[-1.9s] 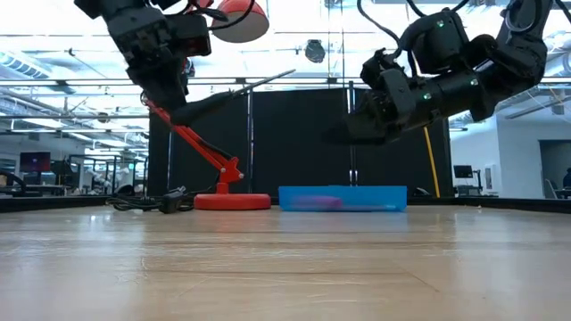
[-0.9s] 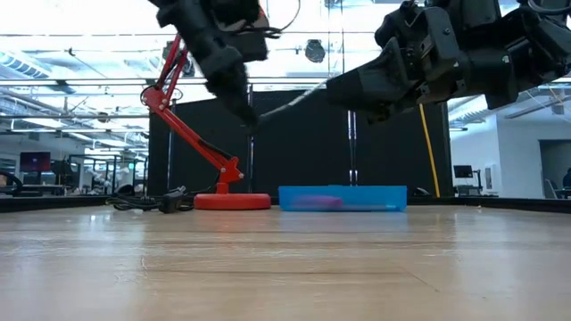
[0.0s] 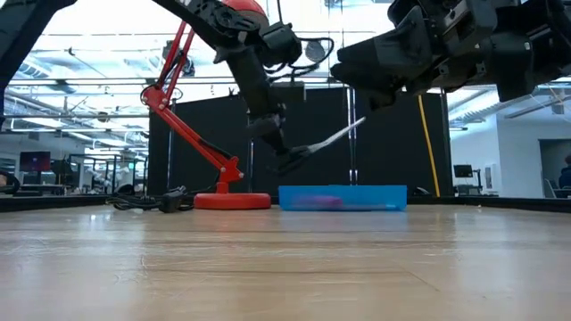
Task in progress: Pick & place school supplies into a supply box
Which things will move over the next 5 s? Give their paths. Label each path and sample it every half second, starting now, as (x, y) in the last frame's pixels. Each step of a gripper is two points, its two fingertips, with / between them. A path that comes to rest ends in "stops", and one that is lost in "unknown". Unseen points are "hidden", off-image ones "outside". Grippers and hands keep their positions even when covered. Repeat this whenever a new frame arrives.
black-handled scissors: (316, 147) (325, 159) (334, 171) (338, 184) (337, 193) stops
robot's left gripper: (281, 148)/(280, 149) (289, 162)/(288, 163) (296, 159)/(295, 160) (306, 150)/(306, 155) (306, 149)/(307, 153) (298, 113)/(298, 113) (285, 51)/(285, 51) outside outside outside (118, 48)/(115, 46)
robot's right gripper: (333, 63)/(326, 75) (334, 57)/(327, 69) (334, 59)/(327, 71) (334, 59)/(327, 71) (334, 61)/(327, 73) (333, 62)/(326, 73) (338, 18)/(337, 19) outside outside outside (431, 41)/(431, 41)

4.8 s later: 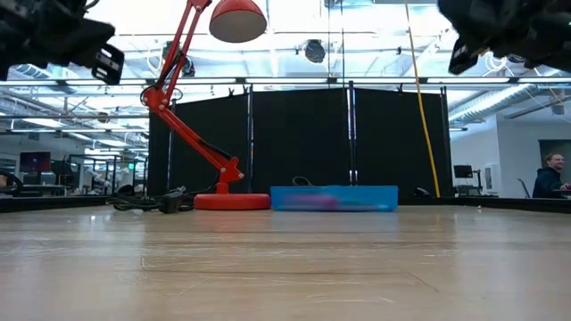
robot's left gripper: (114, 32)/(113, 31) (132, 59)/(132, 58) (141, 64)/(138, 61) stops
robot's right gripper: (442, 21)/(442, 21) (433, 48)/(433, 48) stops

